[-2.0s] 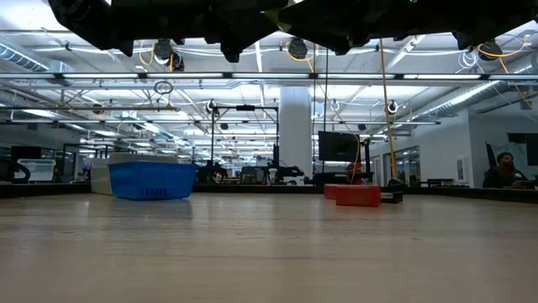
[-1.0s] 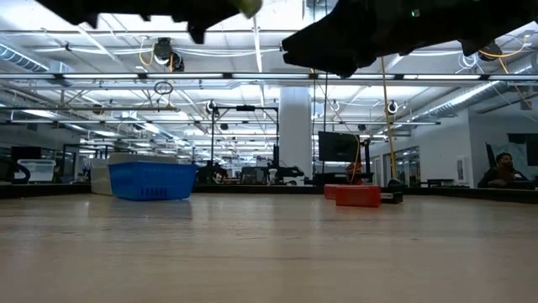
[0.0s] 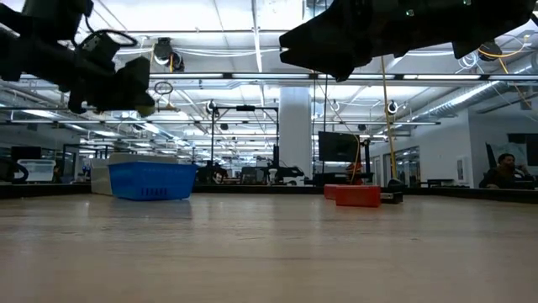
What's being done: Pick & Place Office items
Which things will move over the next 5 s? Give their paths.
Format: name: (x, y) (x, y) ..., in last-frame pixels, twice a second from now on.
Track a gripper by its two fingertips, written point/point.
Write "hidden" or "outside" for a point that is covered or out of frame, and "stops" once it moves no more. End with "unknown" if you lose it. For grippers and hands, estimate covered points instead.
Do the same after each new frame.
small yellow object: (145, 108) (129, 136) (120, 147) (118, 152) hidden hidden hidden hidden hidden hidden hidden
robot's left gripper: (145, 104)/(155, 101) (131, 136)/(142, 133) (122, 151)/(134, 148) (120, 155)/(133, 153) (117, 156)/(136, 152) (153, 139)/(166, 131) (183, 96)/(184, 81) (185, 80)/(184, 63) (185, 67)/(182, 50) stops
robot's right gripper: (284, 42)/(284, 57) (284, 42)/(284, 57) (284, 42)/(284, 57) (284, 42)/(284, 57) (284, 42)/(284, 57) (290, 71)/(293, 80) (351, 143)/(353, 142) (369, 174)/(373, 170) (367, 179)/(371, 179) (366, 196)/(367, 194) (362, 192)/(363, 191)

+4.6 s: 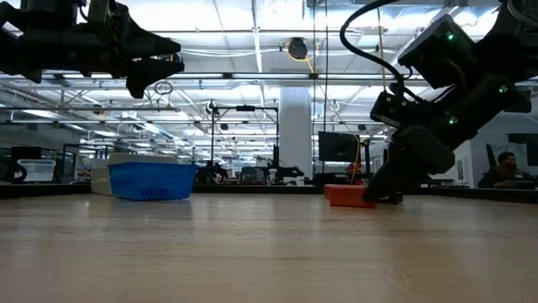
red power adapter: (353, 196) (353, 196) (353, 196) (350, 193) (346, 187) (341, 182) (334, 171) (331, 165) (327, 149) (321, 128) (316, 94)
robot's right gripper: (365, 196)/(366, 193) (363, 196)/(364, 194) (362, 206)/(364, 202) (358, 203)/(361, 200) (356, 200)/(357, 196) (349, 193)/(352, 188) (338, 175)/(339, 177) (336, 169)/(335, 173) (335, 157)/(331, 165) (328, 125)/(321, 140) (323, 102)/(315, 120)

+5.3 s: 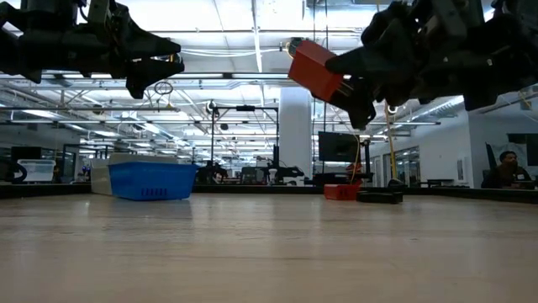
red power adapter: (316, 71) (317, 62) (317, 56) (317, 56) (314, 85) (314, 100) (311, 100) (309, 93) (308, 87) (307, 83) (306, 82)
robot's left gripper: (185, 66)/(181, 49) (185, 66)/(181, 48) (184, 56)/(177, 32) (212, 59)/(205, 34) (265, 94)/(270, 69) (294, 92)/(302, 64) (295, 102)/(305, 73) (295, 104)/(307, 65) (300, 91)/(308, 50) (301, 87)/(308, 54) (301, 85)/(306, 60)
robot's right gripper: (325, 71)/(313, 95) (327, 54)/(313, 80) (327, 54)/(313, 80) (327, 55)/(313, 80) (320, 90)/(313, 104) (319, 111)/(322, 111) (316, 114)/(320, 108) (313, 109)/(318, 103) (306, 93)/(311, 87) stops

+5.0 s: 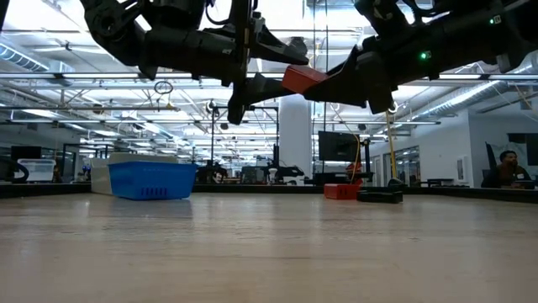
red power adapter: (306, 82) (305, 84) (304, 84) (303, 84) (303, 85) (303, 86) (301, 82) (284, 66) (238, 16) (188, 57) (171, 88)
robot's left gripper: (301, 85)/(306, 60) (301, 85)/(305, 65) (301, 85)/(305, 65) (301, 85)/(306, 64) (301, 85)/(305, 65) (300, 85)/(305, 68) (299, 81)/(304, 70) (281, 64)/(287, 56) (239, 15)/(240, 5) (190, 53)/(192, 47) (169, 84)/(174, 79)
robot's right gripper: (308, 97)/(314, 89) (308, 97)/(315, 89) (307, 97)/(312, 89) (306, 96)/(312, 89) (306, 97)/(312, 89) (306, 97)/(312, 89) (307, 82)/(318, 83) (321, 75)/(329, 81) (318, 66)/(325, 76) stops

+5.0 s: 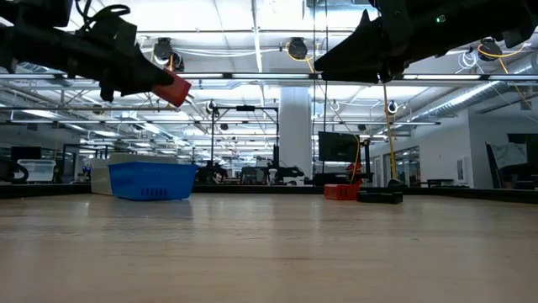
red power adapter: (171, 88) (145, 112) (123, 128) (121, 141) (116, 147) (118, 151) (119, 153) (120, 156) hidden hidden hidden
robot's left gripper: (169, 84)/(174, 79) (143, 105)/(152, 102) (118, 120)/(129, 117) (117, 135)/(127, 132) (113, 143)/(124, 141) (118, 146)/(130, 143) (119, 152)/(132, 149) (119, 152)/(133, 149) (131, 145)/(150, 141) (158, 135)/(173, 129) (187, 116)/(195, 104)
robot's right gripper: (318, 66)/(325, 76) (318, 66)/(325, 76) (318, 66)/(325, 76) (318, 66)/(325, 76) (318, 66)/(325, 76) (318, 66)/(325, 76) (318, 66)/(325, 76) (318, 66)/(325, 76) (318, 66)/(325, 76) (319, 69)/(325, 78) (332, 117)/(339, 119)

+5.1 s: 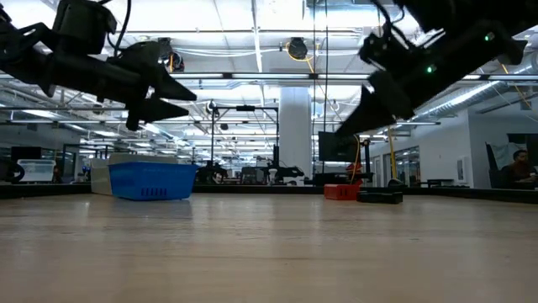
black stapler: (380, 198) (380, 198) (380, 198) (378, 198) (377, 198) (377, 198) (377, 198) (376, 198) (366, 184) (344, 156) (316, 124)
robot's left gripper: (190, 113)/(197, 99) (195, 104)/(199, 89) (199, 80)/(198, 63) (199, 71)/(196, 54) (199, 71)/(197, 54) (199, 71)/(197, 55) (199, 72)/(197, 55) (199, 72)/(197, 55) (199, 73)/(197, 56) (199, 73)/(197, 56) (198, 80)/(197, 59)
robot's right gripper: (337, 130)/(345, 129) (376, 176)/(384, 170) (385, 198)/(393, 194) (389, 201)/(392, 199) (385, 196)/(389, 195) (384, 197)/(388, 195) (381, 202)/(386, 199) (382, 201)/(385, 199) (370, 186)/(373, 185) (355, 162)/(356, 163) (323, 133)/(324, 131)

